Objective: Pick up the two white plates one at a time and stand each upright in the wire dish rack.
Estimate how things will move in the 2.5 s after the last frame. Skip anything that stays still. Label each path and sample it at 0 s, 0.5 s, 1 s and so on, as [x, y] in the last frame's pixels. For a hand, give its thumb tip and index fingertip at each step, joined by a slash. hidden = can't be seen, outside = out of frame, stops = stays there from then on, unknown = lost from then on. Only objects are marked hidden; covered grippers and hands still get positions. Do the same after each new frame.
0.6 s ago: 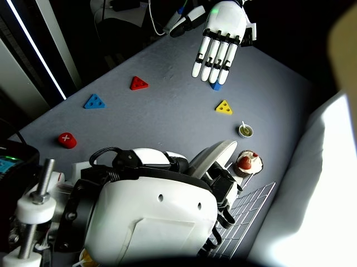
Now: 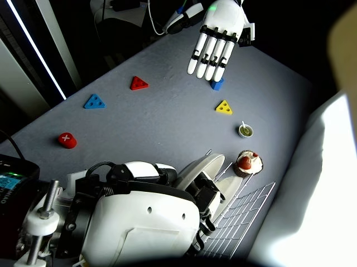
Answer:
left robot hand: [178, 176]/[200, 182] [191, 145]/[237, 182] [196, 111]/[245, 163] [147, 98]/[205, 134] [98, 85]/[164, 106] [59, 75]/[132, 83]

